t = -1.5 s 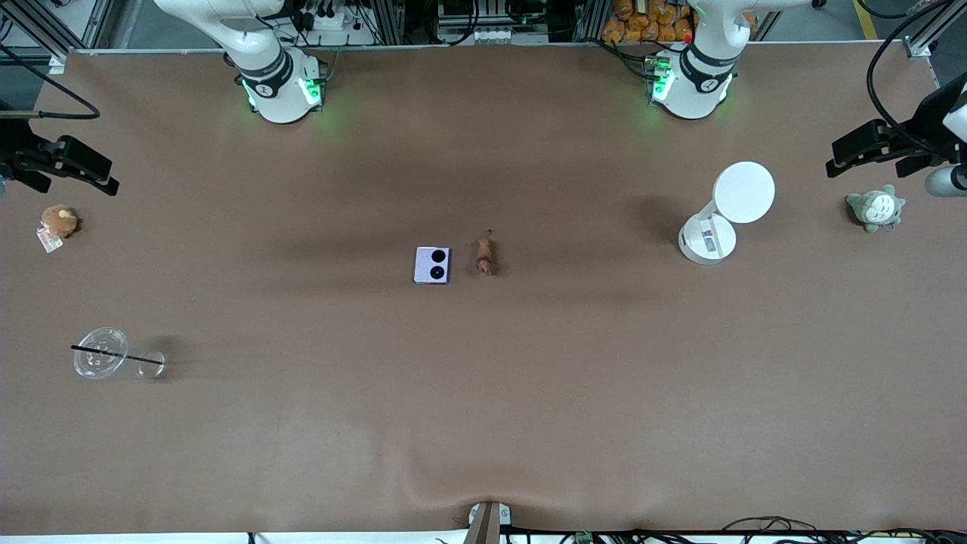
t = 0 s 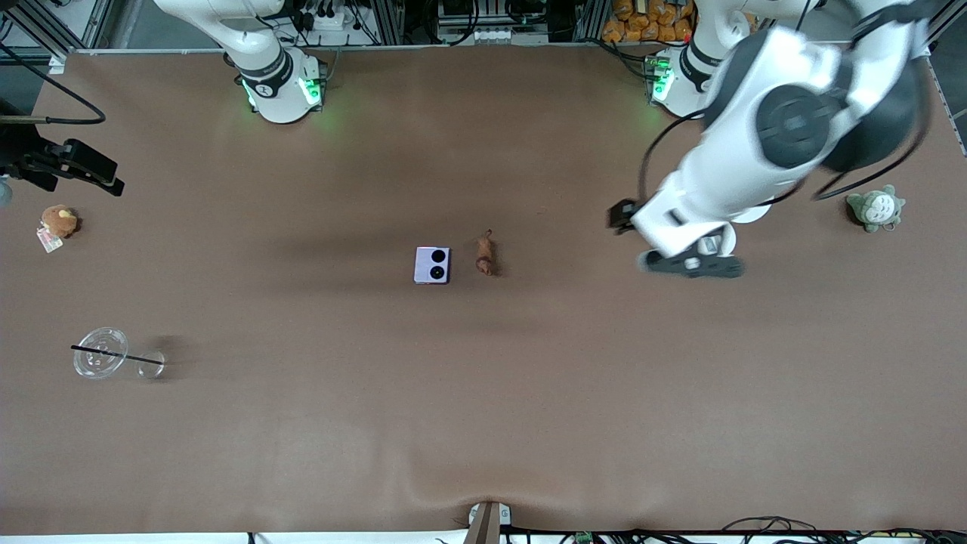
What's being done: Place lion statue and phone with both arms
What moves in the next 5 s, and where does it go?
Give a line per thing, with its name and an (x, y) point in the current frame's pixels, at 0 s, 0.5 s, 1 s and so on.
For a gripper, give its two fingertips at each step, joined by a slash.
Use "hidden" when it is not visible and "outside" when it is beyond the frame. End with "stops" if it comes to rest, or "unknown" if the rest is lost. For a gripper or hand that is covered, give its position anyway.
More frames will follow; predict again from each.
robot's left gripper: (620, 232)/(675, 236) (521, 250)/(569, 251) (471, 259)/(514, 257) (459, 254)/(499, 252) (476, 260)/(497, 260) (491, 261)/(506, 261) (569, 262)/(585, 262) (624, 259)/(639, 260) (638, 237)/(653, 238) (648, 245)/(663, 246) (636, 253)/(669, 255)
robot's right gripper: (59, 186)/(120, 190) (60, 188)/(121, 191) (60, 188)/(121, 192) (63, 189)/(124, 192) (73, 191)/(134, 193) (148, 223)/(207, 218) (262, 270)/(314, 266) (350, 282)/(394, 281) (403, 272)/(443, 272) (409, 270)/(448, 270) (411, 267)/(449, 267)

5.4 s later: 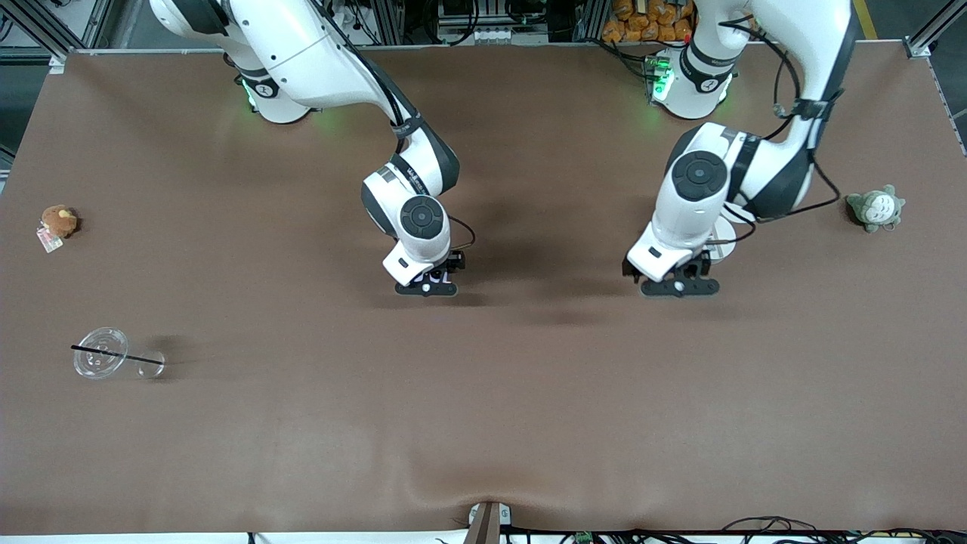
lavender flip phone: hidden hidden hidden (348, 306) (278, 339) (237, 353) (201, 366) stops
robot's left gripper: (638, 280)/(683, 279) (671, 320)/(723, 313) (746, 316)/(801, 309) (804, 203)/(866, 197) (827, 139)/(894, 137) (835, 177)/(899, 174) stops
robot's right gripper: (412, 266)/(450, 267) (418, 268)/(451, 268) (415, 274)/(448, 275) (336, 302)/(374, 312) (253, 344)/(293, 349) (201, 363)/(240, 366) (186, 368)/(222, 371) (185, 373)/(220, 376) (186, 374)/(220, 377) (181, 374)/(216, 376) (178, 373)/(218, 375)

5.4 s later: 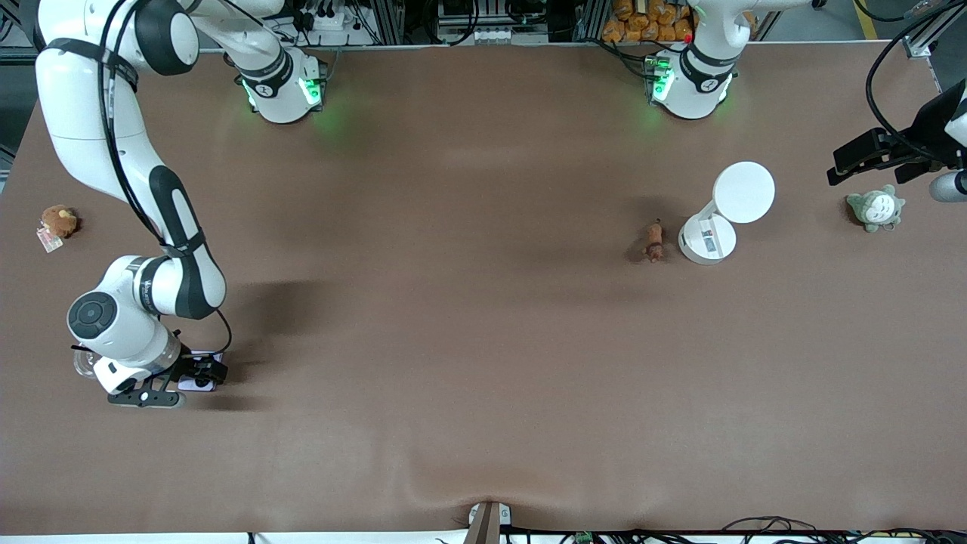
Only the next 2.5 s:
robot's right gripper: (177, 379)/(218, 380) (145, 367)/(192, 368) (109, 290)/(163, 288) (74, 201)/(132, 202) (36, 180)/(97, 182) unknown

